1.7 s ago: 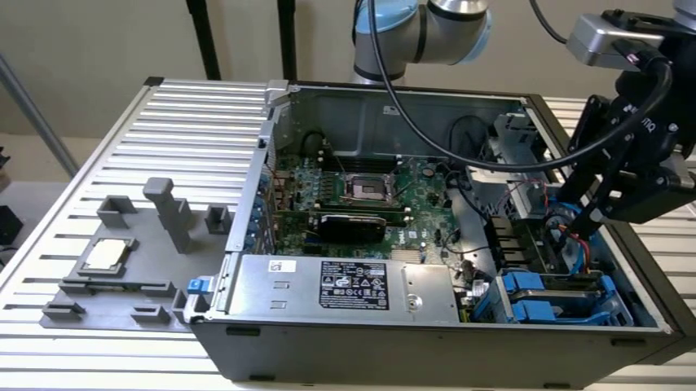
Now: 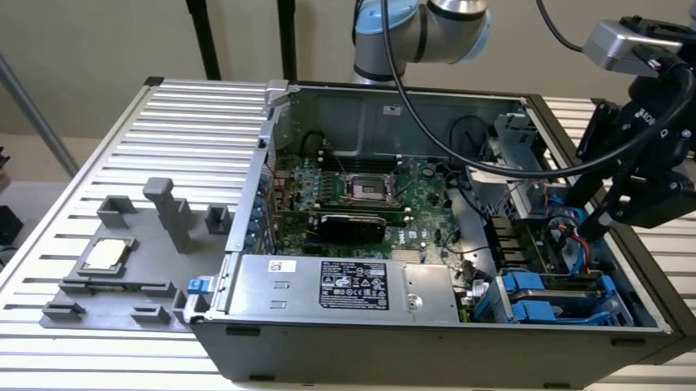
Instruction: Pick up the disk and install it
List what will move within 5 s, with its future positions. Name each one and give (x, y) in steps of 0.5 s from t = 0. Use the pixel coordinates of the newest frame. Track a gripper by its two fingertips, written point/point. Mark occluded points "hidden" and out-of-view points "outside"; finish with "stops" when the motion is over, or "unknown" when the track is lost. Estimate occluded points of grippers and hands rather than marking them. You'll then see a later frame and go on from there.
gripper: (574, 204)/(590, 232) (575, 203)/(590, 231) (579, 197)/(595, 225) (578, 200)/(594, 228) (576, 204)/(592, 232) (574, 209)/(591, 236) (574, 216)/(588, 238) (575, 221)/(585, 237) (576, 225)/(583, 235) stops

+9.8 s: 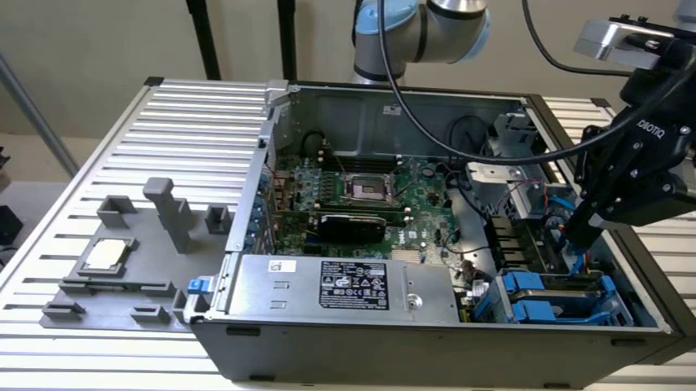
gripper: (570, 234)/(574, 239) (564, 239)/(567, 244) (563, 246)/(567, 251) (562, 254)/(565, 258) (561, 259)/(564, 264) (563, 263)/(566, 268) (562, 266)/(565, 271) (562, 266)/(565, 271) (560, 263)/(563, 268) (554, 264)/(557, 269) (554, 266)/(557, 271)

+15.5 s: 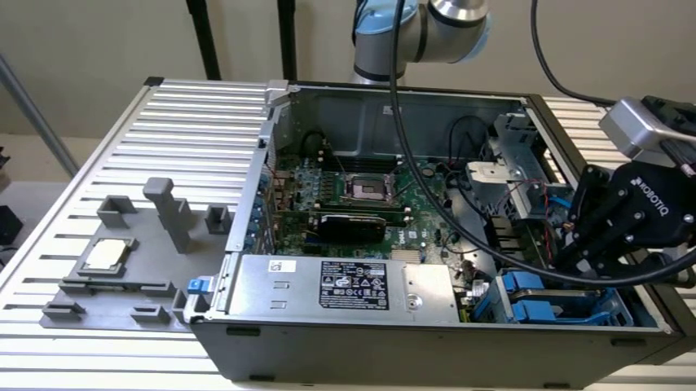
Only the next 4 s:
gripper: (561, 264)/(564, 270) (560, 265)/(563, 271) (560, 267)/(563, 273) (560, 268)/(563, 274) (559, 270)/(562, 276) (559, 270)/(561, 276) (558, 265)/(564, 278) (555, 262)/(562, 275) (540, 261)/(546, 274)

